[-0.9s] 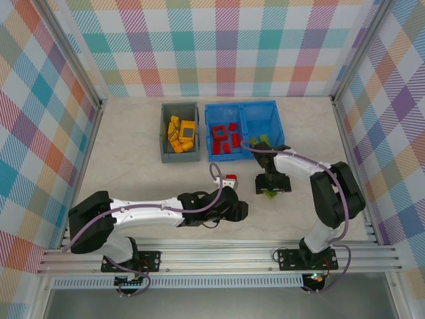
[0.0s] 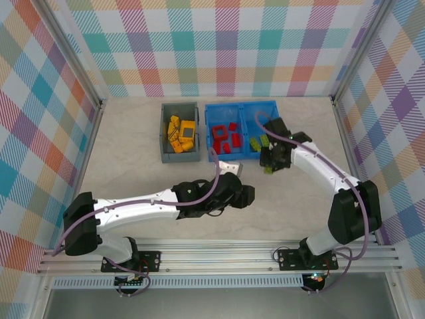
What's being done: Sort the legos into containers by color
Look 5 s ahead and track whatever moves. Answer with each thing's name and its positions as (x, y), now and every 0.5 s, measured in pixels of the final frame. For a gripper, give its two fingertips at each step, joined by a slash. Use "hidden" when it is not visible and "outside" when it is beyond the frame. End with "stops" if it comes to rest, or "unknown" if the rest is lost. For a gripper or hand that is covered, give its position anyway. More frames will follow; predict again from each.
green lego brick: (268, 167) (258, 133) (254, 125) stops
robot's left gripper: (237, 189)/(251, 191) (261, 152)/(278, 157) (254, 152)/(270, 157) (225, 159)/(241, 162) (227, 171)/(236, 183) (229, 177)/(233, 185) (226, 155)/(231, 159) (220, 133)/(227, 134) (226, 142)/(232, 142) (222, 149)/(232, 149) (221, 137)/(232, 136)
robot's right gripper: (265, 162)/(272, 163) (254, 124)/(260, 125) (250, 122)/(261, 124) (264, 128)/(278, 130) (268, 176)/(282, 182) (268, 186)/(281, 192) (263, 179)/(276, 184) (253, 167)/(265, 169) (252, 170)/(265, 172) (250, 172)/(263, 174) (248, 175)/(261, 175)

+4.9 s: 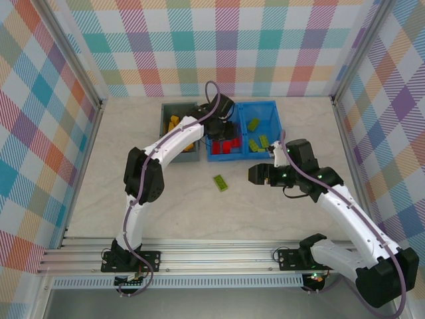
green lego brick: (220, 183) (220, 183) (220, 183) (220, 183) hidden hidden hidden (262, 128) stops
robot's left gripper: (224, 137)/(233, 135) (220, 147)/(232, 145) (226, 147)/(235, 145) (198, 146)/(211, 143) (154, 189)/(169, 188) (151, 194)/(166, 193) (178, 171)/(194, 169) (231, 151)/(251, 156) (234, 153)/(254, 159) (214, 151)/(239, 156) (126, 163)/(155, 156)
robot's right gripper: (248, 175)/(261, 175) (247, 176)/(260, 176) (247, 177)/(260, 177) (231, 192)/(247, 188) (215, 193)/(231, 186) (216, 186)/(222, 183) (258, 141)/(265, 141) (256, 125)/(262, 126) (254, 127)/(265, 130) (255, 113)/(277, 120) (291, 144)/(319, 148)

